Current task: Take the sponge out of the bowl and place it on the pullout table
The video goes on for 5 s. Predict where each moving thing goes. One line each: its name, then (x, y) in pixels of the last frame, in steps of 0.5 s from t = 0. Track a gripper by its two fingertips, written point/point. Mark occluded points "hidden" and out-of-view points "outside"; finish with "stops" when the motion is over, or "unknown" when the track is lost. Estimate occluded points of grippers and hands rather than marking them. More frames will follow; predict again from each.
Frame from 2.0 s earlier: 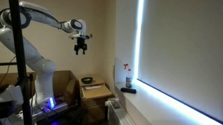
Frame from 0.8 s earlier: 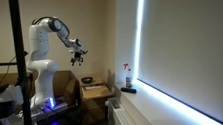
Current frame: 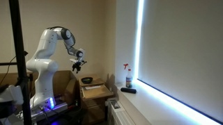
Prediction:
gripper: (77, 73)/(74, 71) (77, 71)/(74, 69) (84, 69)/(80, 68) (86, 74)/(83, 72) (84, 79)/(81, 78) (82, 80)/(79, 78) (90, 72)/(87, 71) (91, 68)/(89, 66) (91, 68)/(89, 66) (86, 76)/(84, 74) (87, 77)/(85, 75)

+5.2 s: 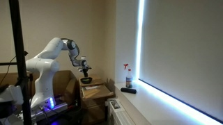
yellow-green sponge: (87, 80) (87, 80) (87, 80) (87, 80) (87, 80) (86, 79) (85, 76) (85, 74) (85, 76) (86, 79) (87, 83)
gripper: (87, 79)/(86, 77) (88, 80)/(86, 78) (86, 81)/(84, 79) (87, 81)/(85, 79) (87, 82)/(85, 80) (86, 81)/(85, 80) (87, 80)/(87, 79) (86, 76)/(85, 76) (83, 75)/(83, 75) (85, 80)/(86, 80) (85, 84)/(86, 83)

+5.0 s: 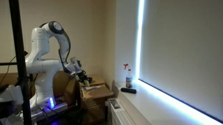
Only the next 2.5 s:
yellow-green sponge: (87, 83) (95, 79) (96, 83) (94, 89) stops
gripper: (85, 84)/(86, 83) (96, 81)/(96, 80) (96, 82)/(96, 81) (92, 90)/(93, 89) (93, 89)/(95, 86) (93, 82)/(94, 80)

